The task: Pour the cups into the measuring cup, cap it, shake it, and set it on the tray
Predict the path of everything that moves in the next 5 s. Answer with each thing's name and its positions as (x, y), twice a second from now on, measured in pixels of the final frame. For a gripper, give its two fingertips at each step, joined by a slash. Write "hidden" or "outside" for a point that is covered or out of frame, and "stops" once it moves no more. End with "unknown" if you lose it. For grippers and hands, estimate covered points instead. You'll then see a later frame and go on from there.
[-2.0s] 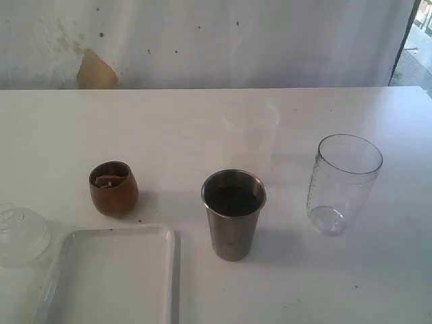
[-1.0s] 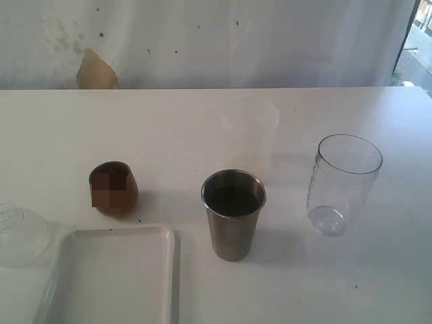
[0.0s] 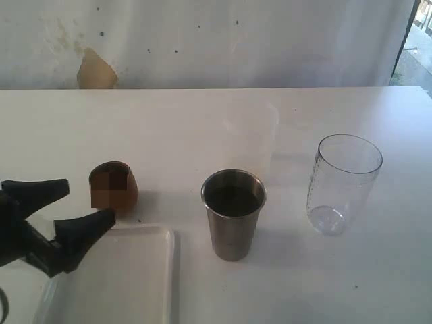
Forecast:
brown wooden cup: (113, 190) (113, 190) (113, 190) (113, 190) (113, 190) (115, 187) (117, 179) (177, 145) (237, 110) (298, 76) (335, 97)
gold coins and brown pieces: (111, 185) (111, 185) (111, 185) (111, 185) (111, 185) (113, 182) (115, 172) (176, 138) (237, 104) (298, 70) (337, 89)
robot's left gripper: (68, 184)/(112, 214) (80, 182)/(127, 205) (94, 178)/(138, 200) (102, 168)/(146, 189) (102, 176)/(144, 198) (102, 166)/(145, 187) (113, 170)/(144, 185) (116, 127)/(148, 142) (193, 55)/(229, 75) (293, 75)/(334, 102) (330, 88)/(368, 120)

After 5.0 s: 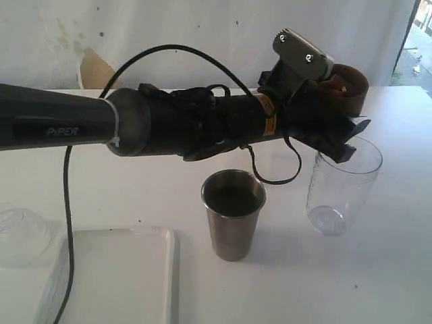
brown wooden cup: (335, 97) (326, 95) (329, 94) (336, 95) (343, 101) (350, 106) (352, 108) (351, 108) (351, 109) (352, 101) (356, 88)
gold coins and brown pieces: (337, 89) hidden hidden hidden hidden hidden hidden hidden (337, 201) (336, 203) (334, 206)
robot's left gripper: (330, 88)/(368, 120) (318, 78)/(343, 119) (326, 75)/(340, 122) (340, 67)/(342, 118) (353, 60)/(349, 113) (363, 74)/(355, 125) (370, 76)/(348, 122) (374, 79)/(345, 119) (376, 80)/(343, 117) (377, 81)/(342, 116) (382, 85)/(343, 115)

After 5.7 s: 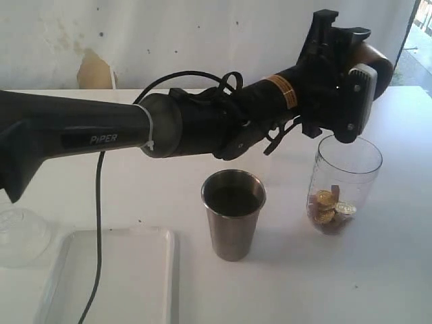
brown wooden cup: (361, 70) (349, 52) (338, 34) (326, 17) (211, 15) (134, 38) (115, 99) (105, 144) (108, 157) (109, 161) (109, 161)
robot's left gripper: (370, 33)/(360, 85) (383, 45)/(361, 93) (364, 21)/(400, 67) (309, 18)/(353, 51) (223, 29)/(267, 52) (84, 31)/(130, 39) (83, 109)/(123, 116) (100, 143)/(135, 149) (101, 150)/(135, 156) (98, 148)/(140, 157) (93, 116)/(137, 124)

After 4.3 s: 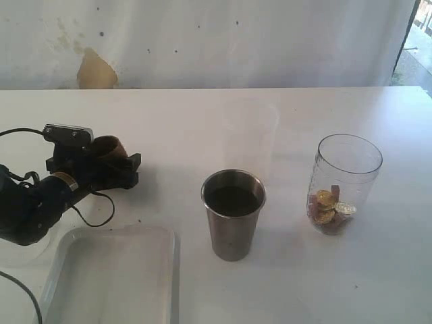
robot's left gripper: (100, 149)/(139, 156) (97, 135)/(140, 144) (91, 99)/(117, 104) (62, 82)/(62, 82) outside outside outside (72, 151)/(96, 170) (172, 153)/(211, 199) (196, 193)/(225, 247) (211, 189)/(238, 237)

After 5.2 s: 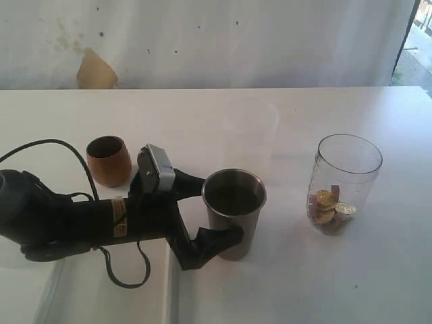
steel cup: (234, 213) (235, 208) (235, 203) (235, 200) (235, 197) (235, 197) (238, 197) (246, 193) (250, 184) (267, 150) (292, 104)
robot's left gripper: (215, 188)/(241, 236) (222, 177)/(247, 225) (227, 177)/(252, 224) (236, 171)/(259, 217) (241, 173)/(264, 218) (241, 172)/(265, 214) (242, 170)/(267, 212) (253, 166)/(280, 208) (262, 176)/(279, 210) (274, 123)/(294, 160) (306, 72)/(334, 109)

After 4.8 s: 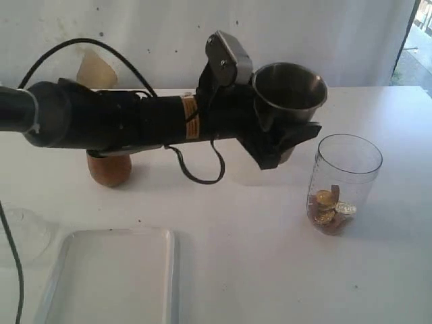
steel cup: (285, 112) (304, 93) (313, 83) (326, 66) (322, 68) (315, 76) (319, 77) (318, 79) (316, 75) (316, 61) (317, 46)
robot's left gripper: (294, 91)/(320, 129) (308, 72)/(336, 107) (317, 67)/(341, 107) (337, 43)/(361, 88) (323, 45)/(342, 91) (325, 47)/(335, 98) (335, 49)/(338, 102) (333, 50)/(333, 102) (340, 55)/(334, 107) (342, 45)/(346, 98) (313, 24)/(356, 44)

